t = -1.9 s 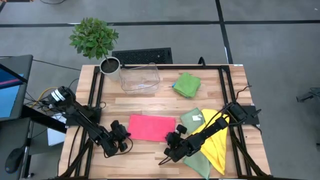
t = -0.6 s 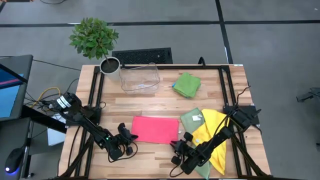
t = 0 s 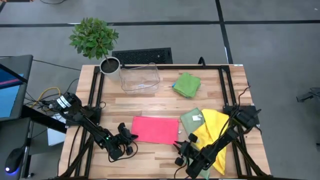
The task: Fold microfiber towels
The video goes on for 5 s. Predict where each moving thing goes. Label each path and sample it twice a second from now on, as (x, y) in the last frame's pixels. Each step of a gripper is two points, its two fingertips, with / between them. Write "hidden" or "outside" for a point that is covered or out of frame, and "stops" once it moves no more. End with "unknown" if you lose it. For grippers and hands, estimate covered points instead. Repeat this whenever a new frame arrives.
pink microfiber towel: (155, 130) (155, 130) (155, 130) (155, 130) (155, 130) (153, 131) (151, 132) (150, 133) stops
robot's right gripper: (173, 143)/(175, 141) (175, 142)/(177, 139) (177, 145)/(178, 140) (176, 145)/(177, 137) (176, 143)/(177, 139) (170, 137)/(171, 135) (158, 139)/(158, 137) (154, 142)/(154, 141) (151, 143)/(151, 141) (148, 145)/(148, 138) (146, 146)/(146, 138)

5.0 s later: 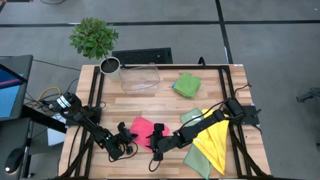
pink microfiber towel: (149, 134) (149, 134) (148, 134) (145, 133) (143, 133) stops
robot's left gripper: (138, 135)/(138, 135) (138, 135)/(138, 135) (138, 135)/(138, 135) (138, 135)/(138, 135) (138, 134)/(138, 134) (138, 134)/(138, 134) (136, 132)/(136, 132) (144, 140)/(144, 140) (144, 144)/(144, 144) stops
robot's right gripper: (146, 146)/(146, 138) (147, 147)/(148, 139) (147, 143)/(148, 142) (141, 142)/(141, 141) (138, 142)/(138, 141) (139, 143)/(139, 142) (140, 141)/(140, 135) (145, 139)/(146, 135) (148, 140)/(149, 136) (145, 150)/(146, 146) (147, 153)/(147, 149)

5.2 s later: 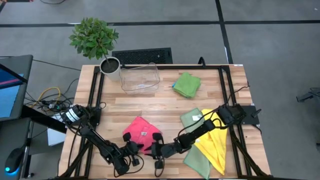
pink microfiber towel: (142, 134) (142, 134) (142, 134) (142, 134) (142, 134) (142, 134) (144, 134) (145, 134) (146, 134) (149, 136) (150, 138)
robot's left gripper: (144, 145)/(144, 145) (143, 145)/(143, 145) (143, 145)/(143, 145) (132, 136)/(132, 136) (124, 130)/(127, 133) (125, 132)/(127, 134) (129, 135)/(129, 136) (129, 135)/(130, 135) (130, 136)/(131, 137) (137, 140)/(137, 141) (143, 144)/(143, 145)
robot's right gripper: (145, 154)/(144, 150) (149, 135)/(150, 132) (153, 130)/(154, 129) (150, 133)/(151, 131) (151, 136)/(151, 135) (150, 139)/(150, 137) (137, 149)/(137, 148) (139, 149)/(139, 148) (139, 149)/(139, 149) (147, 144)/(147, 144) (150, 140)/(150, 140)

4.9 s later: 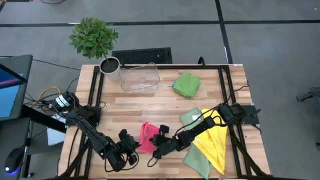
robot's left gripper: (141, 143)/(141, 144) (146, 145)/(146, 146) (148, 147)/(149, 148) (149, 149)/(150, 150) (151, 150)/(151, 151) (151, 151)/(152, 152) (152, 152)/(153, 153) (153, 149)/(154, 155) (155, 152)/(155, 152) (155, 155)/(155, 155) (155, 155)/(155, 155)
robot's right gripper: (150, 140)/(150, 140) (149, 140)/(149, 140) (149, 140)/(150, 140) (152, 137)/(152, 135) (157, 133)/(157, 132) (150, 137)/(150, 137) (156, 139)/(156, 139) (156, 139)/(156, 138) (156, 139)/(156, 138) (152, 139)/(152, 139) (151, 137)/(151, 136)

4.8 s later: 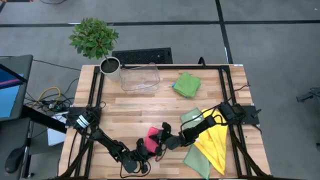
pink microfiber towel: (154, 142) (154, 142) (154, 142) (154, 142) (153, 141) (154, 141) (154, 141) (154, 141) (154, 140) (162, 137) (173, 104)
robot's left gripper: (155, 155)/(155, 155) (155, 155)/(155, 155) (155, 156)/(155, 156) (155, 155)/(155, 155) (156, 154)/(156, 154) (150, 153)/(150, 153) (150, 152)/(150, 152) (149, 151)/(149, 151) stops
robot's right gripper: (149, 137)/(150, 137) (151, 136)/(151, 135) (151, 130)/(151, 129) (149, 136)/(149, 136) (149, 140)/(150, 139) (150, 139)/(150, 138) (157, 127)/(160, 121) (156, 131)/(159, 124) (159, 133)/(160, 130) (163, 126)/(163, 126) (173, 99)/(173, 98)

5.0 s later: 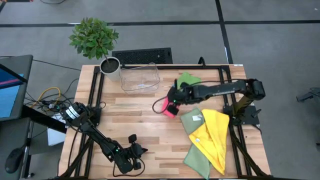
pink microfiber towel: (173, 104) (181, 87) (184, 83) stops
robot's left gripper: (148, 150)/(148, 150) (146, 147)/(146, 147) (145, 146)/(145, 146) (147, 144)/(147, 144) (147, 143)/(147, 143) (147, 144)/(147, 144) (147, 144)/(147, 144) (148, 144)/(148, 144) (164, 140)/(165, 147) (163, 145)/(164, 151) (163, 144)/(163, 150)
robot's right gripper: (173, 99)/(173, 98) (180, 81)/(180, 81) (187, 71)/(187, 71) (192, 72)/(192, 72) (191, 72)/(193, 69) (177, 76)/(180, 72) (180, 86)/(182, 84) (181, 79)/(183, 77) (205, 106)/(210, 102) (209, 112)/(214, 108) (209, 115)/(213, 112)

